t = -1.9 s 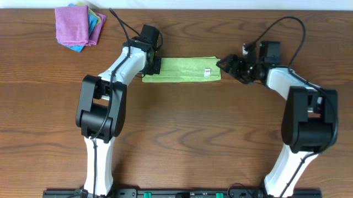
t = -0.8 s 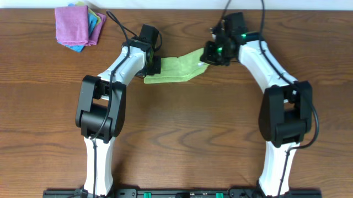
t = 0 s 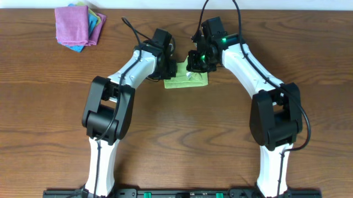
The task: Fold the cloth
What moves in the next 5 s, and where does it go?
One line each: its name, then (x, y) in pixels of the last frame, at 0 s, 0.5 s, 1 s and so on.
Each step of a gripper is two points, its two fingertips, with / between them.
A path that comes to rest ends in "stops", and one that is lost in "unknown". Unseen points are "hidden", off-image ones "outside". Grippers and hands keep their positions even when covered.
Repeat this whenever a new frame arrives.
light green cloth: (186, 74) (183, 74) (177, 75) (172, 76) (172, 76) (172, 75) (172, 75) (172, 75) (172, 75) (172, 75) (165, 80)
robot's left gripper: (170, 75)/(171, 75) (150, 46)/(150, 46) (115, 45)/(116, 45) (116, 45)/(117, 45) (116, 44)/(117, 44) (106, 41)/(107, 41) (127, 75)/(133, 74) (133, 90)/(145, 83) (139, 90)/(148, 81) (145, 89)/(155, 80) (148, 88)/(158, 80)
robot's right gripper: (188, 69)/(188, 69) (188, 69)/(188, 69) (176, 67)/(176, 67) (170, 74)/(170, 74) (146, 83)/(157, 80) (158, 76)/(168, 74) (223, 60)/(250, 54) (213, 60)/(213, 60) (195, 62)/(195, 62) (186, 69)/(186, 69) (177, 73)/(177, 73)

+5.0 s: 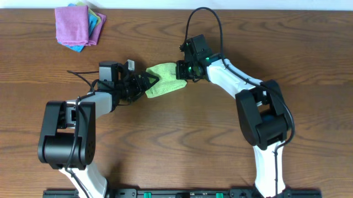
light green cloth: (165, 80) (153, 59) (114, 30) (67, 6) (70, 12) (72, 16) (72, 18) (72, 22) (71, 25) stops
robot's left gripper: (148, 88)/(158, 80) (153, 84)/(153, 84) (113, 0)/(114, 0) (64, 6)/(64, 5) (64, 16)/(64, 16) (70, 28)/(70, 11) (60, 31)/(58, 15) (65, 39)/(61, 23) (53, 47)/(48, 30) (43, 35)/(43, 23) (87, 12)/(103, 15)
robot's right gripper: (177, 73)/(177, 73) (177, 75)/(177, 75) (209, 47)/(209, 47) (212, 46)/(212, 46) (212, 48)/(212, 48) (213, 50)/(213, 50) (211, 52)/(211, 52) (209, 53)/(209, 53) (209, 54)/(209, 54) (210, 48)/(230, 46) (242, 76)/(279, 67)

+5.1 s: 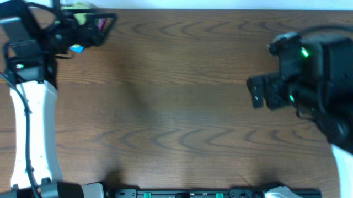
robot's left gripper: (103, 11)/(122, 17) (130, 13)/(151, 24) (106, 29)/(133, 37) (71, 98)/(105, 102) (85, 117)/(115, 118) stops
robot's right gripper: (250, 84)/(288, 74) (262, 94)/(304, 83) (262, 94)/(304, 83) (262, 94)/(304, 83) (262, 94)/(304, 83) (262, 94)/(304, 83) (262, 94)/(304, 83) (266, 95)/(310, 82) (250, 125)/(283, 117) (241, 135)/(271, 129) (239, 138)/(267, 132)

